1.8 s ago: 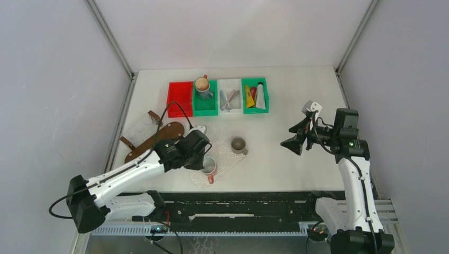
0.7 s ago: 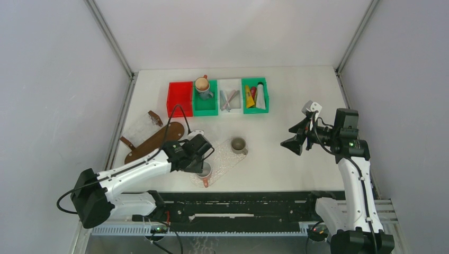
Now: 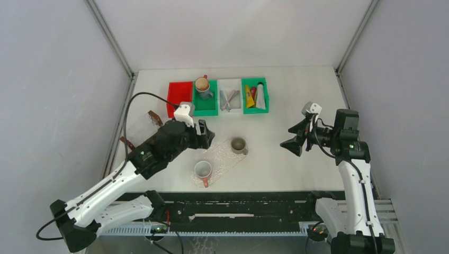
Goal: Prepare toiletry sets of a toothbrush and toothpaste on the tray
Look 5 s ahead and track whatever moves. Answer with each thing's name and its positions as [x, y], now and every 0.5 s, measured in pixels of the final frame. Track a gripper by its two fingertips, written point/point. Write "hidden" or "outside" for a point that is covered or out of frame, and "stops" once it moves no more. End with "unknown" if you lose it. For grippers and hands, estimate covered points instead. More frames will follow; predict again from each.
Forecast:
small orange mug: [202, 83] [202, 83] [202, 83] [202, 83] [202, 83] [202, 83] [200, 79] [193, 76] [181, 80] [177, 105] [173, 123]
robot's left gripper: [197, 131]/[213, 133] [194, 109]/[209, 108] [189, 88]/[202, 84] [185, 71]/[197, 69] [193, 78]/[199, 77] [196, 84]/[198, 84] [195, 84]/[195, 84] [189, 78]/[189, 78] [176, 75]/[176, 75] [171, 110]/[171, 110] [167, 127]/[167, 127]
robot's right gripper: [280, 144]/[288, 130] [279, 145]/[286, 131] [270, 140]/[275, 124] [272, 124]/[278, 111] [275, 123]/[282, 113] [275, 124]/[282, 113] [275, 124]/[282, 114] stops

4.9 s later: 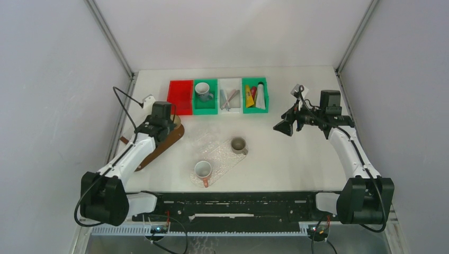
robot's left gripper: [167, 125]/[167, 125] [165, 130]/[165, 130] [165, 131]/[167, 130] [163, 129]/[167, 127] [162, 122]/[168, 119] [180, 117]/[190, 112] [195, 89]/[205, 85] [202, 73]/[212, 72] [205, 81]/[210, 81] [206, 86]/[210, 86] [209, 90]/[210, 90]

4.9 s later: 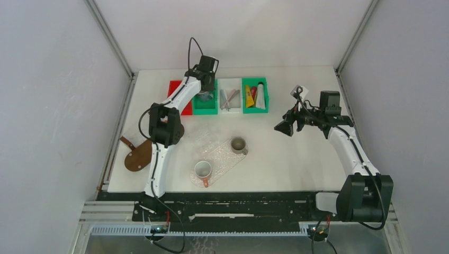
blue-grey mug: [204, 91] [204, 91] [204, 91] hidden hidden hidden [189, 86] [185, 94] [178, 107] [172, 127] [166, 134]
robot's left gripper: [208, 90]/[210, 90] [209, 89]/[210, 89] [207, 90]/[208, 90] [202, 85]/[203, 85] [198, 79]/[198, 79] [195, 74]/[195, 74] [193, 76]/[193, 76] [188, 83]/[189, 83] [179, 103]/[180, 103] [172, 121]/[173, 121] [170, 130]/[170, 129]

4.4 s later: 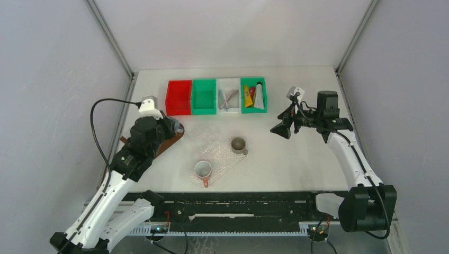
blue-grey mug: [173, 126] [167, 133] [161, 139] [155, 146] [146, 151] [133, 156] [133, 156] [133, 156] [133, 156] hidden hidden
robot's left gripper: [173, 120]/[173, 120] [170, 129]/[170, 129] [160, 136]/[161, 135] [155, 143]/[156, 142] [144, 149]/[145, 149] [132, 153]/[132, 153] [132, 152]/[133, 152] [131, 156]/[135, 146] [130, 151]/[137, 135] [148, 130]/[157, 118] [183, 110]/[195, 106]

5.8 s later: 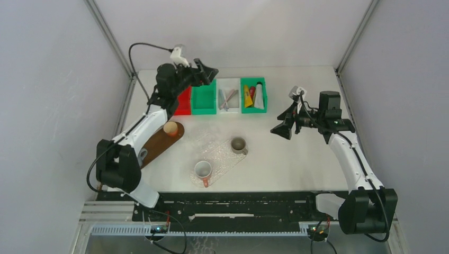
yellow toothpaste tube: [248, 97] [248, 97] [248, 97] [248, 97] [248, 97] [248, 97] [251, 94] [260, 91] [266, 106] [260, 138] [253, 160]
robot's left gripper: [204, 70]/[218, 70] [218, 64]/[232, 67] [215, 82]/[227, 86] [206, 79]/[218, 84] [206, 79]/[218, 83] [206, 79]/[218, 83] [206, 81]/[219, 85] [206, 86]/[219, 94] [207, 120]/[214, 133] [225, 135]/[229, 138] [249, 145]/[254, 145]
robot's right gripper: [271, 130]/[277, 118] [279, 125]/[286, 115] [261, 106]/[268, 101] [249, 93]/[257, 94] [247, 97]/[253, 98] [246, 100]/[251, 101] [251, 101]/[251, 101] [265, 93]/[265, 93] [275, 119]/[275, 119] [272, 146]/[272, 146] [265, 157]/[265, 157]

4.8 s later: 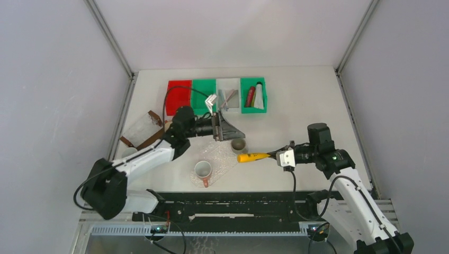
yellow toothpaste tube: [254, 157] [251, 157] [250, 156] [250, 151] [249, 144] [249, 137] [251, 133] [255, 133] [253, 138] [251, 143] [249, 148]
robot's left gripper: [241, 135]/[245, 136] [251, 154]/[258, 155] [252, 161]/[255, 163] [251, 158]/[254, 160] [240, 141]/[244, 144] [238, 135]/[243, 138] [245, 137]/[251, 140] [249, 139]/[254, 143] [246, 138]/[259, 147] [227, 139]/[245, 152] [213, 135]/[225, 146]
robot's right gripper: [267, 155]/[267, 155] [264, 154]/[264, 154] [264, 153]/[264, 153] [264, 159]/[262, 147] [264, 145]/[267, 129] [259, 134]/[264, 128] [255, 133]/[259, 130] [256, 133]/[256, 133] [257, 135]/[257, 135] [259, 138]/[259, 138] [250, 141]/[250, 141]

